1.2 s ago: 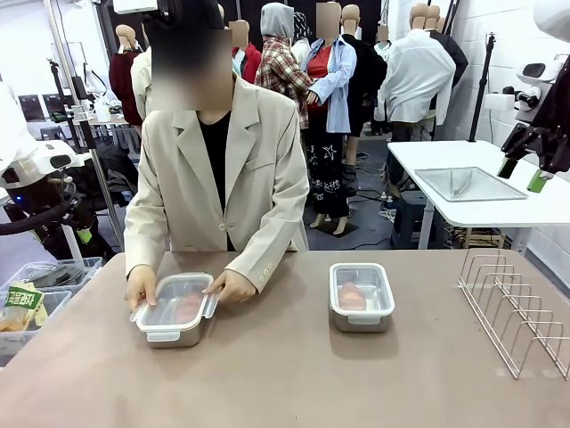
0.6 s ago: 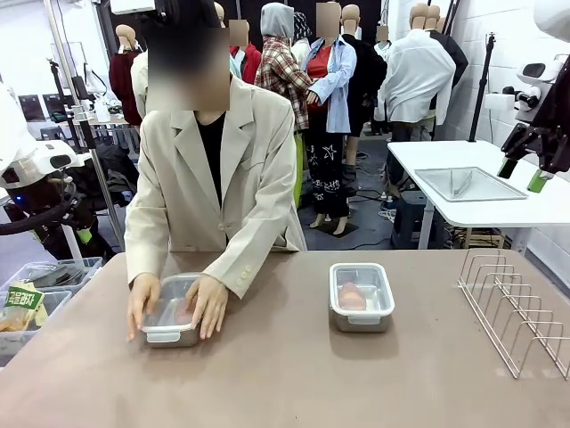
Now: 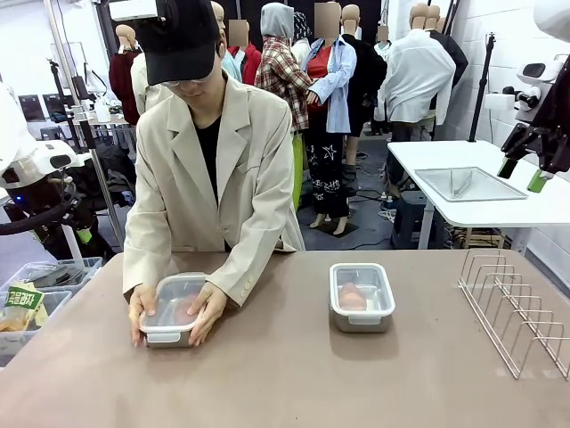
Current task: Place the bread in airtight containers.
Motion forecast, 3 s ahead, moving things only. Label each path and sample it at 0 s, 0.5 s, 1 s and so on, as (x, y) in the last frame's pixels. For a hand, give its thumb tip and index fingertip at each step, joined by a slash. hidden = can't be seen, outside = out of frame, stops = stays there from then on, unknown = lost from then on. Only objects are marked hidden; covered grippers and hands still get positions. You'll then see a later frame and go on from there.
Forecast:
human hand on the left: (151, 314)/(136, 344) (167, 316)/(159, 337) (178, 321)/(169, 337) (181, 323)/(169, 343) (192, 269)/(184, 278) outside outside
human hand on the right: (189, 313)/(191, 343) (185, 283)/(178, 306) (181, 276)/(173, 289) (180, 280)/(178, 291) (268, 245)/(271, 253) outside outside

